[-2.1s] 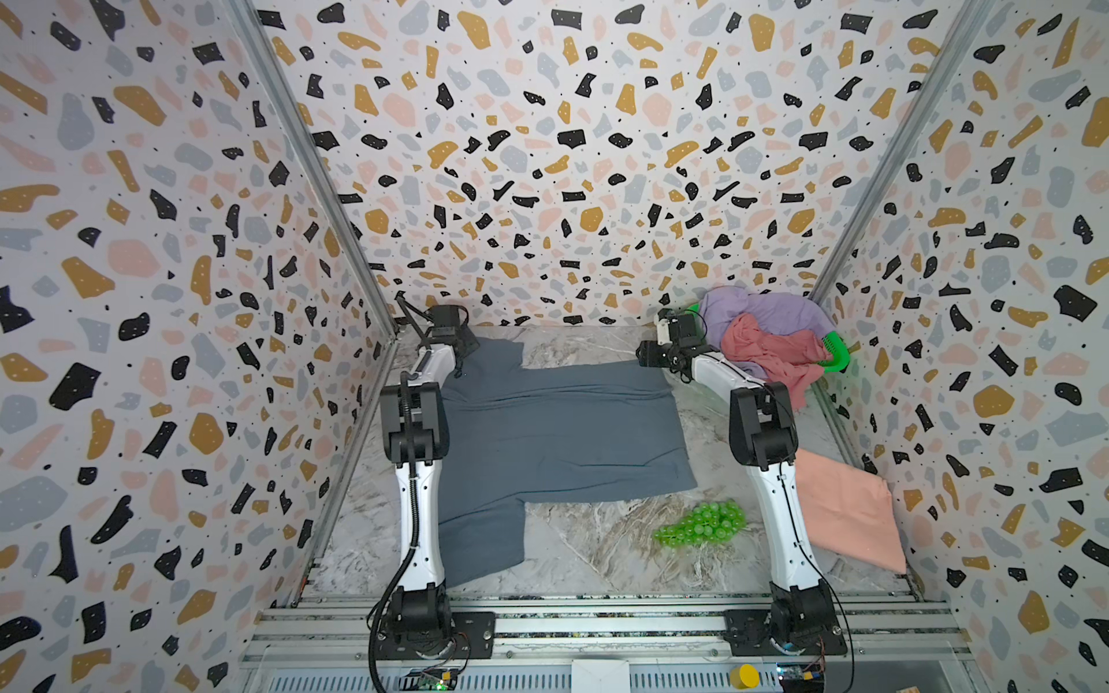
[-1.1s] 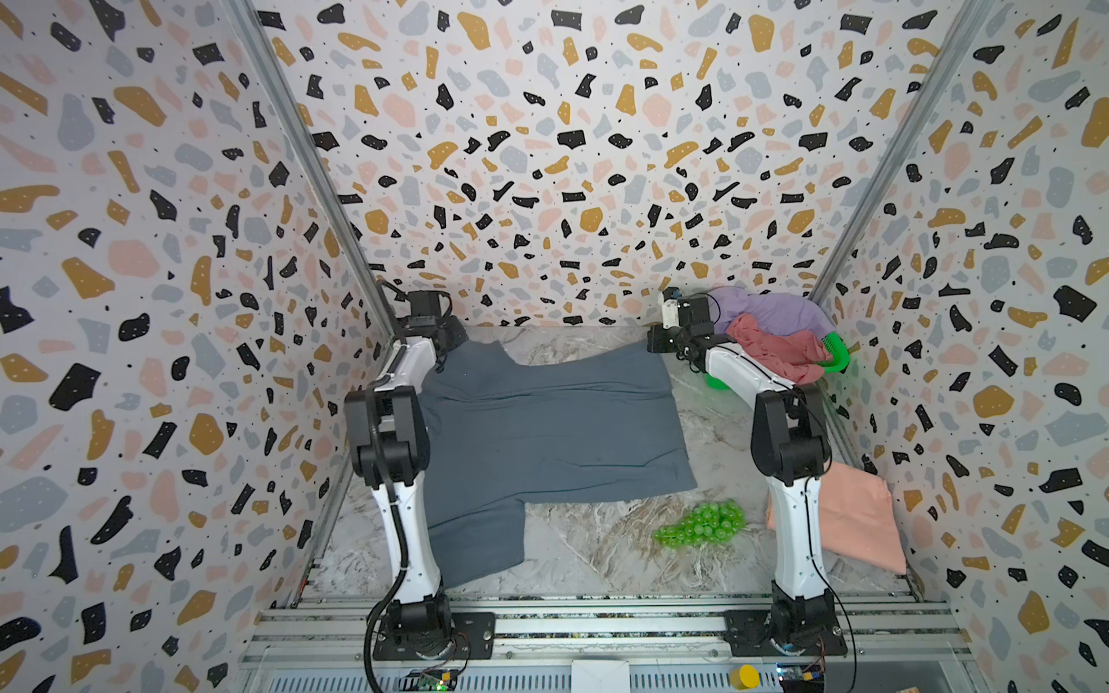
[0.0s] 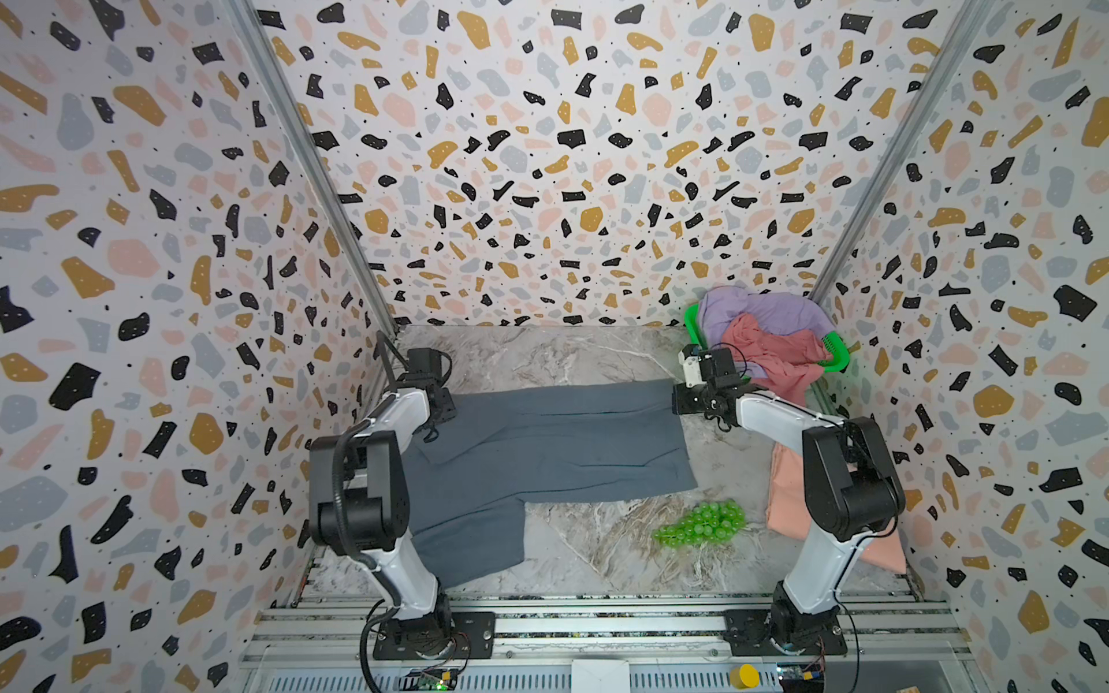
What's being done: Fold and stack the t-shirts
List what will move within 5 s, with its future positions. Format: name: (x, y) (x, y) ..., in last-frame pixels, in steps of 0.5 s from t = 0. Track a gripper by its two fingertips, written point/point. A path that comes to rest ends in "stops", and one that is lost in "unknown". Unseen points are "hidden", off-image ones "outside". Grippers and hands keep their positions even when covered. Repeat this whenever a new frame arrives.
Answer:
grey t-shirt: (527, 463) (527, 463) (527, 463) (527, 463) (527, 463) (527, 463) (527, 463) (527, 463) (527, 463) (529, 438) (529, 429)
left gripper: (454, 411)/(447, 419) (430, 428)/(421, 438) (425, 428)/(416, 438) (425, 428)/(416, 438) (425, 428)/(416, 438) (425, 421)/(416, 431) (430, 416)/(421, 426) (432, 416)/(423, 426) (426, 402)/(419, 412) (414, 314)/(412, 321) (427, 291)/(425, 298)
right gripper: (674, 400)/(676, 411) (669, 400)/(671, 411) (665, 402)/(667, 412) (664, 402)/(665, 413) (664, 403)/(665, 414) (664, 404)/(665, 414) (664, 404)/(665, 414) (662, 404)/(664, 414) (664, 395)/(665, 405) (653, 329)/(655, 340) (654, 331)/(656, 342)

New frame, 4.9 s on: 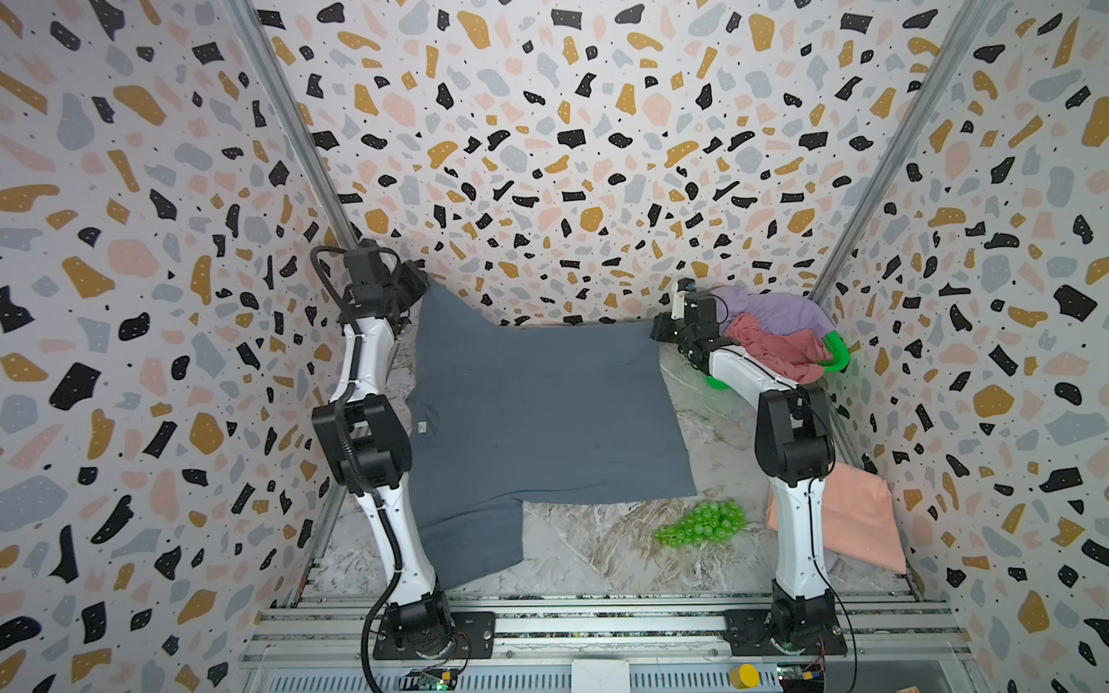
grey t-shirt: (529, 426) (529, 442) (530, 455) (530, 457) (530, 457) (530, 457) (530, 457) (530, 457) (530, 457) (530, 449) (529, 428)
left gripper: (426, 281)/(425, 288) (429, 331)/(426, 338) (432, 391)/(428, 400) (460, 397)/(452, 407) (490, 389)/(480, 400) (496, 393)/(484, 404) (496, 398)/(483, 411) (502, 395)/(492, 407) (515, 388)/(508, 400) (496, 393)/(485, 404) (487, 376)/(477, 386)
right gripper: (653, 326)/(655, 336) (659, 353)/(661, 364) (666, 372)/(669, 386) (644, 362)/(650, 376) (628, 378)/(635, 391) (628, 383)/(634, 395) (631, 383)/(636, 395) (634, 386)/(639, 398) (639, 390)/(645, 402) (637, 382)/(643, 394) (636, 367)/(642, 379)

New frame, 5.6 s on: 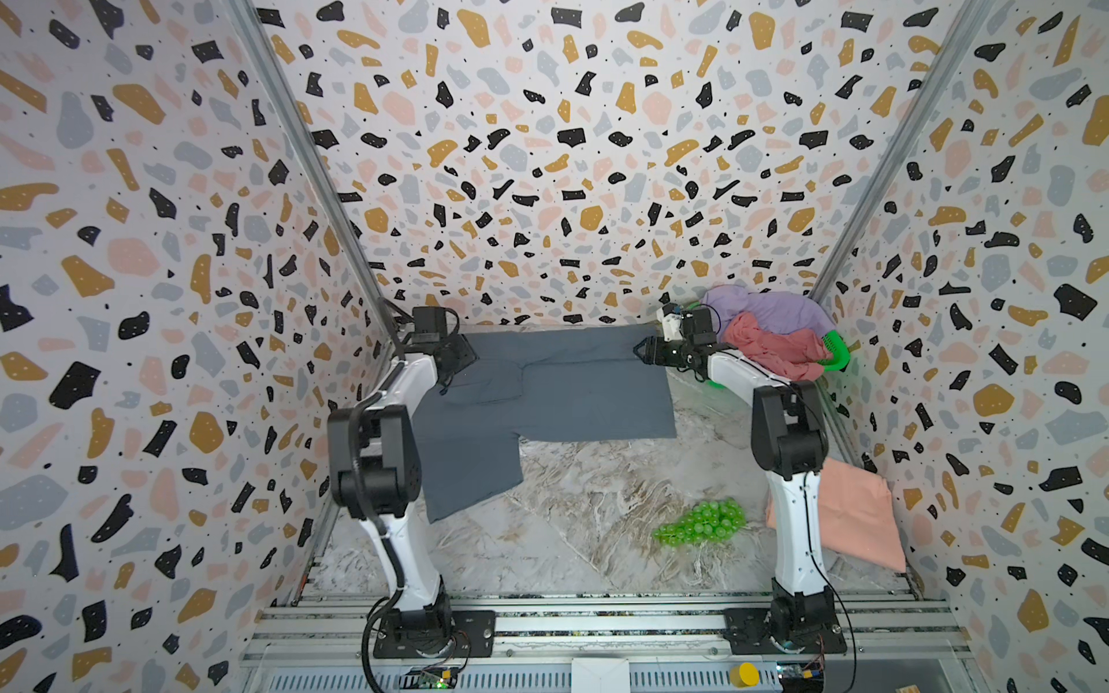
grey t-shirt: (529, 404) (529, 404) (529, 404) (529, 405) (536, 412) (549, 398) (554, 386) (554, 386) (553, 385) (543, 425) (530, 440)
left gripper: (477, 355)/(468, 366) (460, 443)/(451, 454) (457, 490)/(447, 502) (454, 475)/(445, 488) (449, 471)/(441, 482) (441, 400)/(437, 409) (460, 335)/(451, 349) (467, 365)/(456, 379) (482, 371)/(472, 385) (502, 339)/(494, 352) (518, 337)/(510, 351)
right gripper: (634, 348)/(641, 360) (651, 396)/(659, 410) (664, 438)/(669, 452) (657, 429)/(661, 441) (663, 444)/(667, 455) (671, 410)/(673, 420) (656, 368)/(664, 380) (628, 362)/(635, 374) (623, 375)/(627, 387) (568, 469)/(577, 479) (557, 482)/(569, 491)

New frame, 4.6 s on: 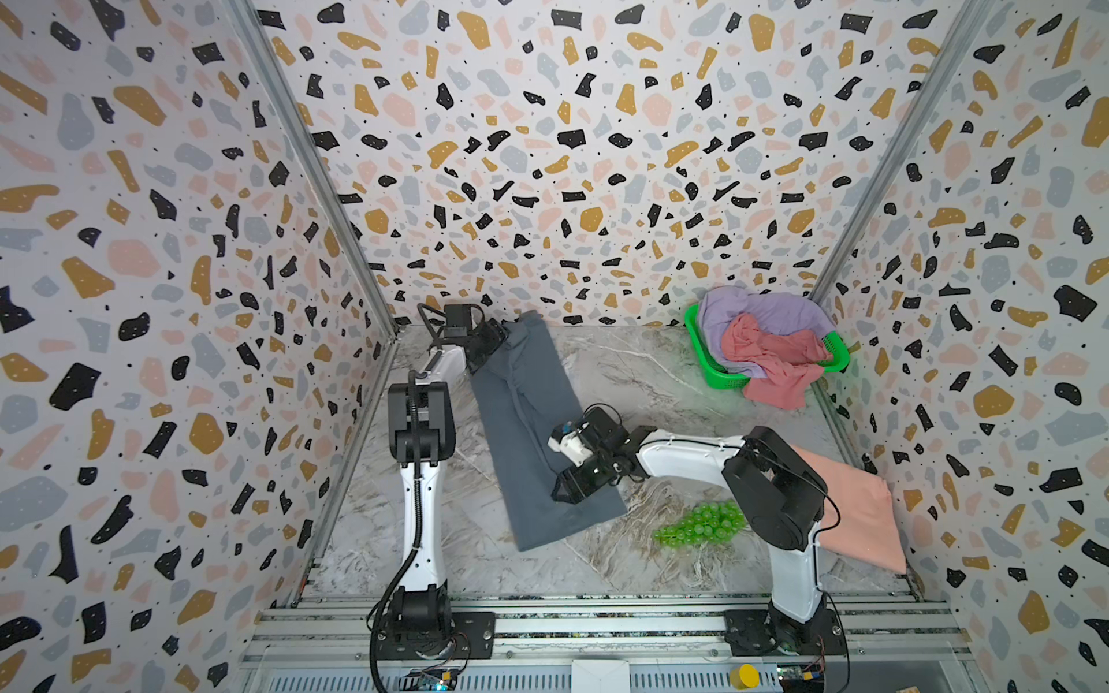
left gripper: (506, 331)/(499, 343) (517, 351)/(509, 364) (513, 392)/(508, 404) (525, 345)/(520, 357) (551, 352)/(546, 364) (560, 356)/(555, 368) (529, 388)/(523, 402) (504, 472)/(495, 487) (493, 528)/(483, 542) (495, 537)/(488, 548) (497, 513)/(491, 523)
right gripper: (554, 492)/(565, 501) (561, 482)/(573, 492) (574, 490)/(584, 502) (552, 519)/(564, 532) (555, 531)/(567, 545) (585, 537)/(597, 552) (593, 545)/(605, 560) (589, 557)/(600, 573) (586, 562)/(596, 578) (589, 556)/(596, 571) (595, 537)/(599, 551)

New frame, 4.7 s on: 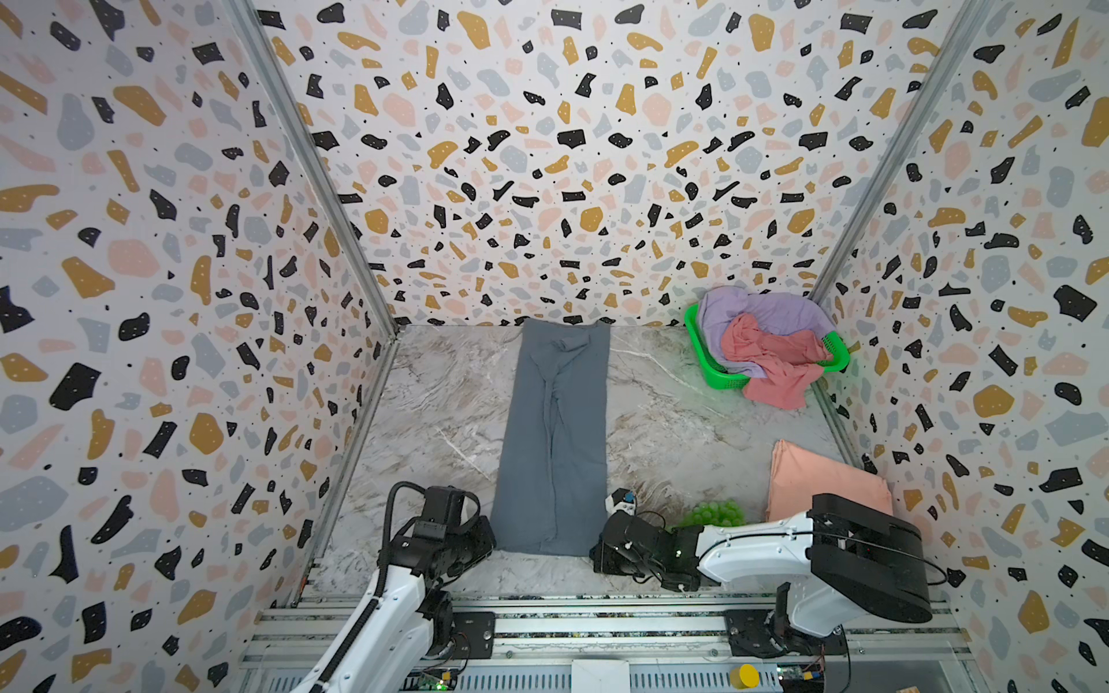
grey t-shirt: (554, 444) (558, 428) (559, 414) (559, 400) (560, 395) (560, 403) (567, 432) (573, 423) (574, 415) stops
left gripper: (494, 539)/(487, 549) (499, 495)/(494, 506) (508, 457)/(501, 469) (516, 419)/(508, 432) (520, 428)/(511, 440) (518, 463)/(510, 473) (515, 487)/(509, 494) (534, 407)/(529, 414) (528, 348)/(520, 360) (534, 388)/(526, 400) (551, 434)/(544, 445)
right gripper: (591, 554)/(596, 568) (598, 525)/(601, 539) (601, 487)/(606, 499) (604, 448)/(610, 459) (598, 445)/(607, 455) (597, 464)/(606, 472) (610, 488)/(617, 497) (610, 412)/(617, 421) (609, 379)/(616, 391) (604, 405)/(612, 417) (603, 434)/(613, 447)

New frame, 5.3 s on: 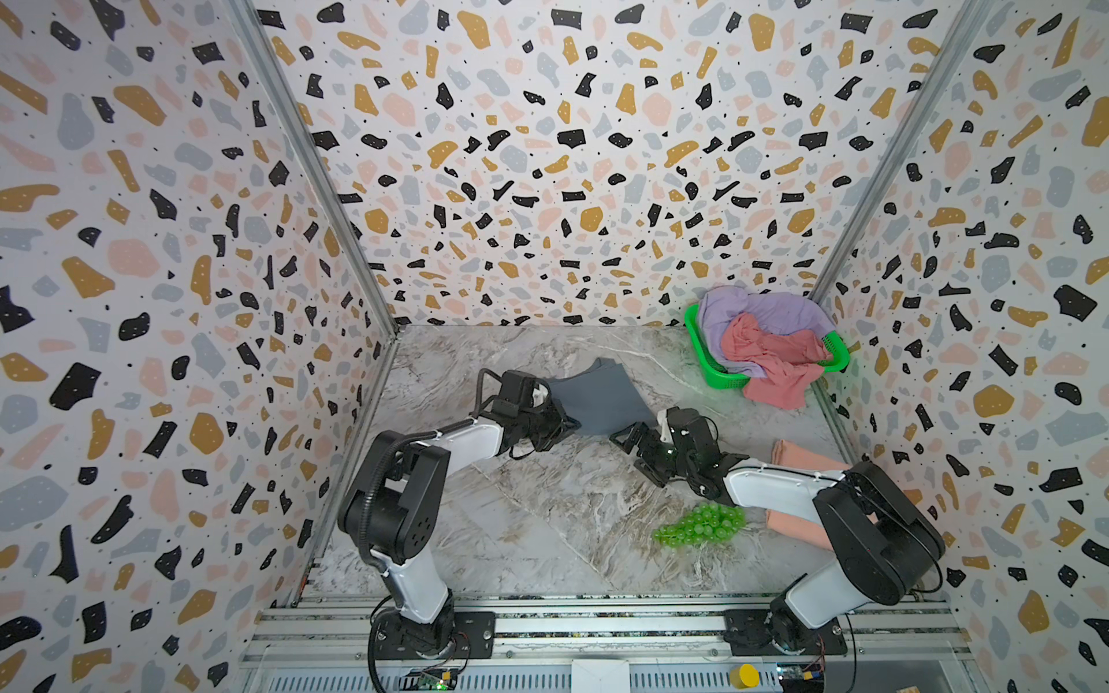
grey t-shirt: (600, 400) (613, 411) (615, 421) (650, 420) (738, 424) (815, 421) (833, 463) (839, 494) stops
left gripper: (577, 423)/(568, 433) (605, 431)/(594, 442) (610, 442)/(600, 452) (594, 416)/(583, 427) (597, 415)/(590, 426) (599, 413)/(601, 425) (598, 410)/(601, 422) (598, 408)/(601, 420) (583, 371)/(585, 384) (559, 338)/(556, 355) (539, 321)/(530, 341)
right gripper: (612, 437)/(627, 450) (624, 418)/(636, 444) (626, 440)/(638, 456) (676, 414)/(683, 425) (759, 400)/(766, 410) (826, 393)/(833, 404) (852, 433)/(864, 440) (862, 432)/(894, 414) (801, 449)/(826, 434) (759, 413)/(777, 400) (749, 357)/(762, 343)

